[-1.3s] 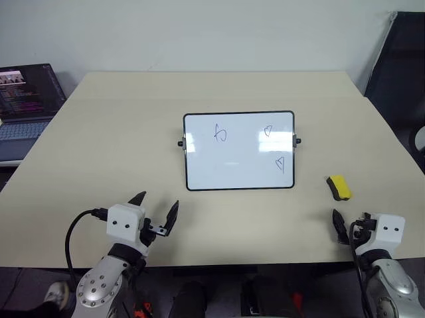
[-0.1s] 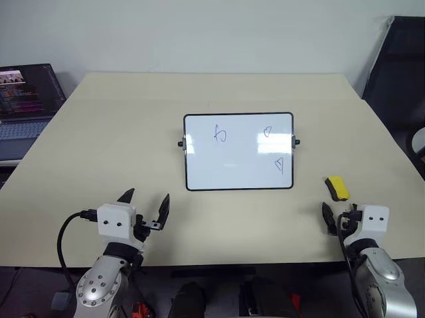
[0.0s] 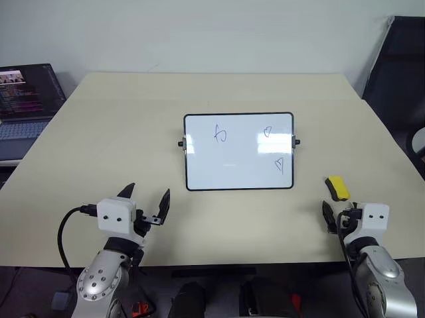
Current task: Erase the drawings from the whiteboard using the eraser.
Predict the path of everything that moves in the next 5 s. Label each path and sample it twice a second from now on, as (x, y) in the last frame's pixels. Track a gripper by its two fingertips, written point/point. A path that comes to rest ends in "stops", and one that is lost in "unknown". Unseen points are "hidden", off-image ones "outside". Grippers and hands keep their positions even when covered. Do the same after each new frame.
yellow and black eraser: (338, 188) (338, 188) (338, 188) (338, 188) (338, 188) (338, 188) (328, 183) (316, 178) (300, 174) (292, 176) (284, 179)
left gripper: (135, 183)/(169, 189) (172, 189)/(196, 205) (209, 196)/(222, 221) (239, 200)/(244, 233) (239, 198)/(243, 231) (237, 196)/(242, 228) (232, 187)/(240, 217) (225, 176)/(239, 203) (223, 169)/(239, 193) (222, 165)/(236, 190) (220, 162)/(234, 186)
right gripper: (323, 201)/(353, 203) (324, 194)/(354, 195) (325, 187)/(355, 187) (326, 181)/(356, 180) (322, 181)/(352, 177) (325, 180)/(345, 178) (316, 177)/(334, 175) (304, 172)/(322, 170) (288, 169)/(305, 167) (281, 172)/(297, 170) (274, 175)/(290, 172)

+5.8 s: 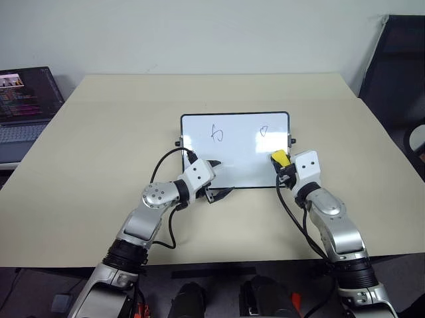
yellow and black eraser: (281, 160) (288, 180) (294, 175) (287, 160) (266, 132) (270, 134) (269, 132) (269, 129) (270, 137) (273, 140) (272, 124)
left gripper: (221, 162)/(235, 187) (220, 162)/(234, 187) (221, 162)/(236, 187) (223, 140)/(242, 164) (221, 137)/(241, 160) (220, 140)/(239, 164) (222, 140)/(240, 163) (223, 139)/(241, 163) (222, 141)/(240, 164) (222, 145)/(240, 168) (221, 146)/(239, 169)
right gripper: (271, 158)/(287, 154) (278, 178)/(293, 173) (283, 171)/(299, 168) (276, 156)/(293, 153) (256, 129)/(271, 125) (261, 133)/(276, 128) (260, 130)/(275, 126) (259, 128)/(275, 124) (260, 136)/(276, 132) (263, 137)/(279, 134) (262, 122)/(278, 119)

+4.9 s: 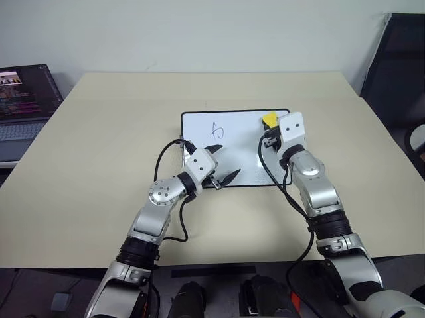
yellow and black eraser: (272, 123) (272, 130) (273, 138) (257, 135) (224, 122) (222, 126) (226, 135) (232, 139) (218, 130) (216, 134) (234, 150)
left gripper: (222, 146)/(240, 169) (216, 145)/(235, 167) (209, 144)/(230, 165) (198, 144)/(221, 163) (191, 143)/(214, 161) stops
right gripper: (262, 121)/(278, 117) (261, 127)/(278, 124) (261, 134)/(279, 132) (245, 132)/(262, 128) (212, 120)/(229, 115) (211, 125)/(227, 119) (217, 135)/(231, 128) (223, 139)/(237, 133) (209, 130)/(224, 123) (207, 136)/(222, 128) (224, 151)/(238, 143)

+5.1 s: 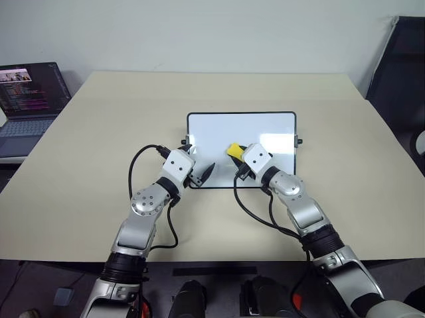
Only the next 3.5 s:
yellow and black eraser: (237, 153) (251, 147) (297, 147) (338, 173) (333, 184) (329, 185) stops
left gripper: (192, 144)/(215, 163) (197, 144)/(220, 162) (221, 149)/(240, 172) (258, 171)/(266, 201) (258, 178)/(263, 209) (257, 177)/(263, 208) (249, 176)/(257, 205) (209, 174)/(230, 193)
right gripper: (228, 154)/(242, 146) (241, 147)/(257, 140) (285, 146)/(303, 141) (326, 169)/(344, 165) (322, 179)/(341, 175) (316, 178)/(341, 172) (316, 177)/(344, 172) (321, 191)/(351, 193)

